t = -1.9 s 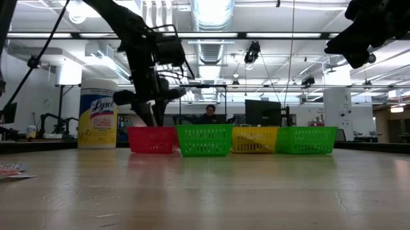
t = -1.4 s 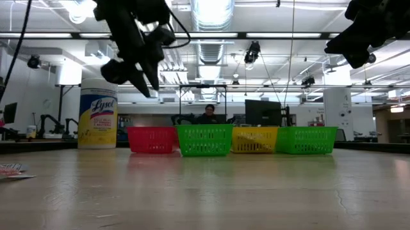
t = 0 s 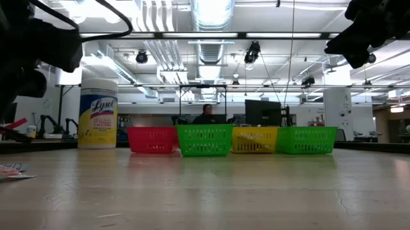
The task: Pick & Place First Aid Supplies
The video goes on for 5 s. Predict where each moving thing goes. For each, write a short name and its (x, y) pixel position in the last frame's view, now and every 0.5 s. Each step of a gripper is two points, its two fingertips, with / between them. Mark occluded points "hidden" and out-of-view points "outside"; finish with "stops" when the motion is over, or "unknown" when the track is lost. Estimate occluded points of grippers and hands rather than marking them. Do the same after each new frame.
flat white sachet: hidden hidden hidden hidden hidden hidden hidden hidden (17, 158) (69, 109) (124, 62)
crumpled red and white packet: (10, 173) (10, 173) (10, 173) (10, 173) (10, 173) (11, 173) (12, 172) (17, 172) (43, 171) (82, 166) (90, 165)
robot's left gripper: outside outside outside outside outside outside outside outside outside (47, 99)/(47, 99) (112, 57)/(112, 57)

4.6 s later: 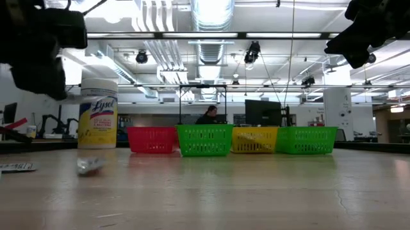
flat white sachet: (79, 99) (135, 53) (150, 61) (165, 70) (164, 85) (163, 101) (162, 114) (159, 121) (158, 127) hidden hidden
robot's left gripper: (63, 90)/(63, 90) (119, 50)/(119, 50) (141, 39)/(141, 39) (151, 60)/(151, 60) (155, 84)/(155, 84) (153, 99)/(153, 99) (153, 104)/(153, 104) (152, 111)/(152, 111) (152, 120)/(152, 120) (151, 128)/(151, 128) (151, 137)/(151, 137)

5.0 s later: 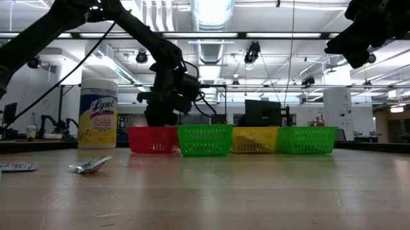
robot's left gripper: (151, 137)/(151, 137) (155, 138)/(155, 138) (158, 138)/(157, 138) (151, 123)/(150, 122) (146, 100)/(148, 96) (127, 81)/(130, 76) (76, 97)/(80, 92) (58, 119)/(56, 115) (43, 133)/(40, 128) (43, 141)/(38, 136) (29, 161)/(22, 158)

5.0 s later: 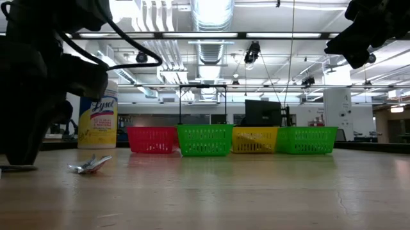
bandage wrapper with dark lettering: (16, 167) (18, 168) (22, 166) (34, 158) (95, 104) (133, 86) (159, 80) (165, 98) (168, 116) hidden hidden
robot's left gripper: (29, 161)/(22, 158) (34, 166)/(29, 166) (37, 166)/(37, 166) (57, 151)/(57, 151) (104, 99)/(104, 99) (137, 69)/(137, 69) (154, 70)/(154, 70) (163, 92)/(163, 92) (154, 114)/(155, 114) (151, 122)/(151, 122) (157, 134)/(157, 134)

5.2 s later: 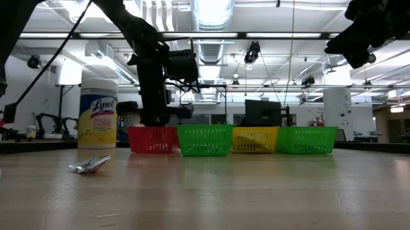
crumpled red and white packet: (90, 165) (90, 165) (90, 165) (90, 165) (90, 165) (90, 165) (90, 165) (90, 164) (92, 164) (95, 163) (99, 162)
robot's left gripper: (159, 135)/(159, 135) (157, 135)/(161, 135) (161, 118)/(171, 116) (167, 81)/(176, 75) (146, 78)/(153, 68) (119, 105)/(119, 98) (110, 120)/(102, 115) (110, 147)/(101, 144) (114, 135)/(106, 130) (100, 154)/(89, 150) (96, 161)/(91, 160)

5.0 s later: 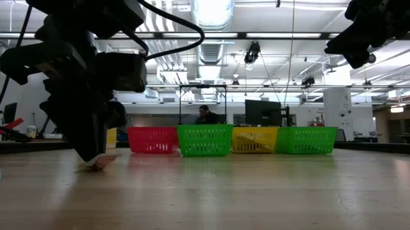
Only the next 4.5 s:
crumpled red and white packet: (99, 162) (112, 161) (146, 132) (169, 93) (169, 61) (160, 91) (156, 121) hidden hidden hidden
robot's left gripper: (96, 161)/(91, 160) (96, 150)/(96, 150) (111, 139)/(111, 139) (168, 86)/(168, 86) (153, 50)/(153, 50) (151, 84)/(151, 84) (149, 118)/(149, 118) (148, 130)/(148, 130) (151, 128)/(154, 128) (154, 110)/(163, 108)

